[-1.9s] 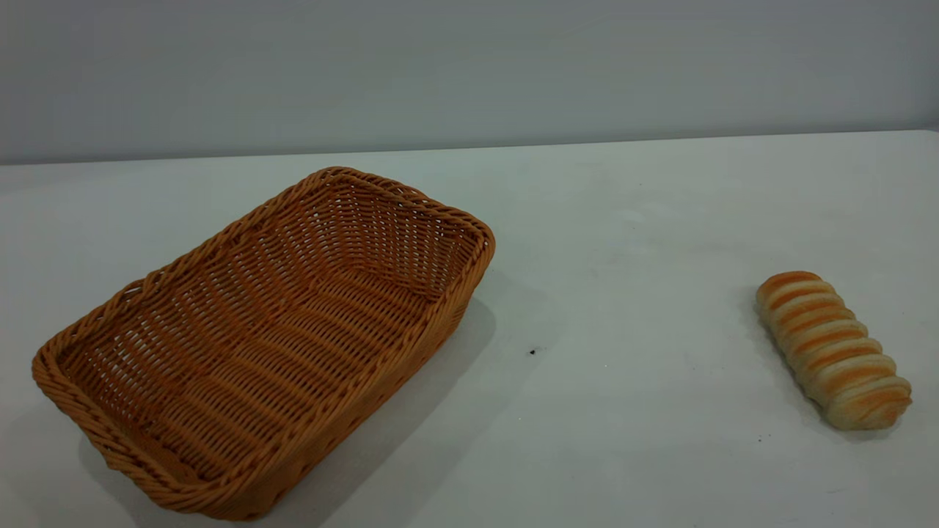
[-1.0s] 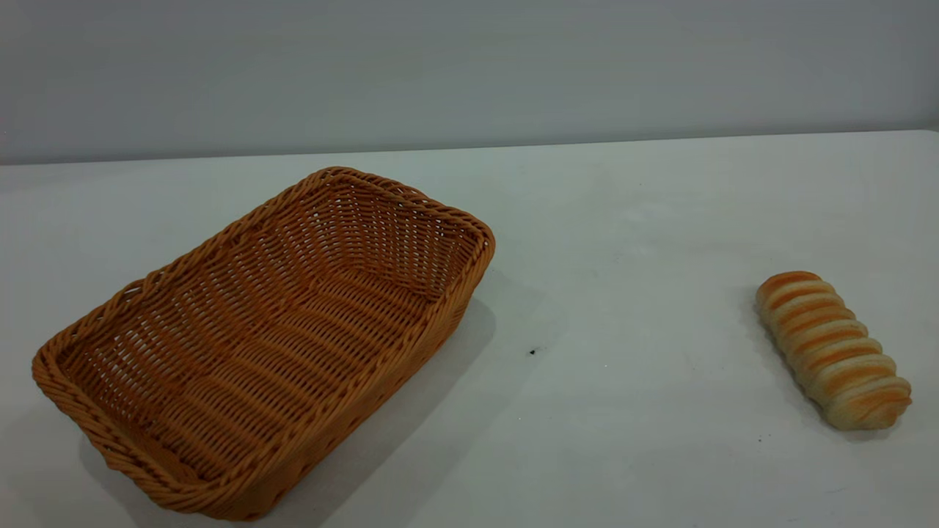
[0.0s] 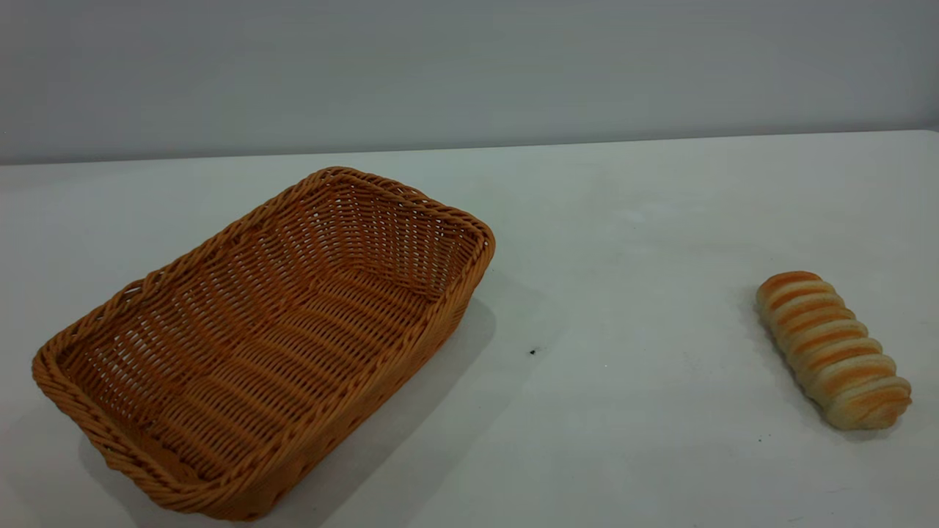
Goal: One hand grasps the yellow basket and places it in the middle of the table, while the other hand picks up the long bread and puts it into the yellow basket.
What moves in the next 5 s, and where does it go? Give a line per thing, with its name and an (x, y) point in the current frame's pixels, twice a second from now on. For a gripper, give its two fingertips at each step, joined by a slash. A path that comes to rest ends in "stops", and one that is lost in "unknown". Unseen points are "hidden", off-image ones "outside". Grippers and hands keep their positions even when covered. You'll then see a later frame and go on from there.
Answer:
yellow-brown wicker basket: (266, 340) (266, 340) (266, 340) (266, 340) (266, 340) (266, 340) (271, 339) (308, 332) (366, 320) (413, 322) (441, 337)
robot's left gripper: outside outside outside outside outside/(70, 392) (55, 411)/(133, 372) (69, 437)/(145, 400) (121, 418)/(139, 407) (148, 365)/(164, 357) (236, 278)/(249, 272) (258, 323)/(270, 318)

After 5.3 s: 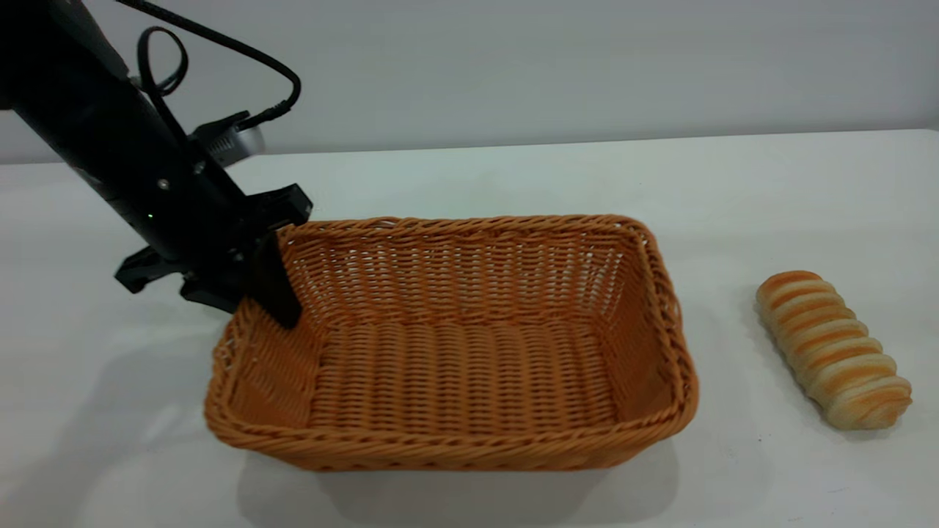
long striped bread: (832, 351) (832, 351) (832, 351) (832, 351) (832, 351) (832, 351) (832, 352) (831, 352) (830, 351) (831, 351) (832, 331)
robot's left gripper: (281, 323)/(293, 319) (289, 325)/(319, 313) (269, 345)/(331, 321) (247, 303)/(303, 292) (207, 175)/(262, 169) (150, 57)/(208, 46) outside outside outside stops
robot's right gripper: outside outside outside (936, 241)/outside (820, 285)/(896, 263) (786, 342)/(849, 318) (805, 354)/(868, 337) (802, 361)/(849, 347) (819, 353)/(842, 346) (838, 350)/(839, 349) (844, 352)/(846, 352)

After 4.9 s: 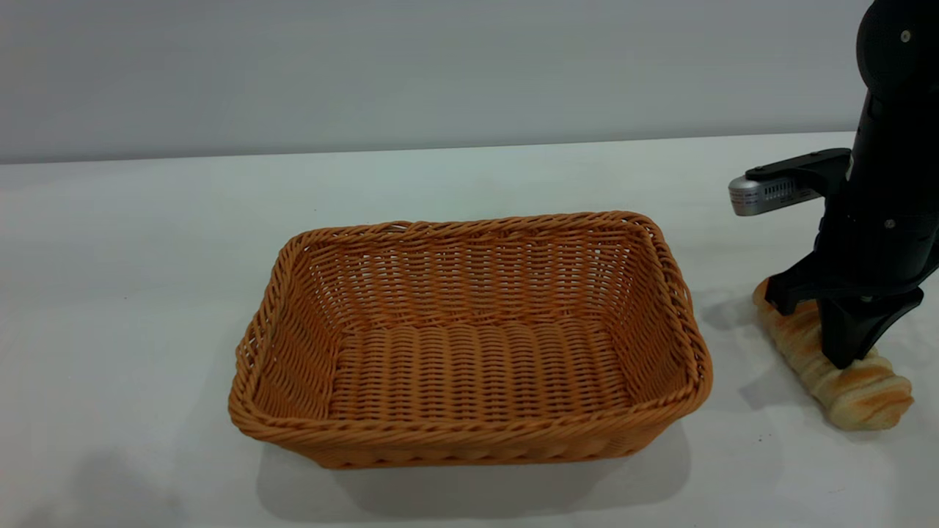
long striped bread: (832, 352) (829, 267) (711, 261) (594, 256) (547, 320) (541, 353) stops
robot's right gripper: (842, 353)/(844, 353) (846, 261)/(848, 260) (786, 186)/(787, 185) (600, 236)/(601, 236) (566, 316)/(570, 313) (540, 325)/(583, 293) (543, 253)/(582, 220) (639, 54)/(679, 31) outside outside outside

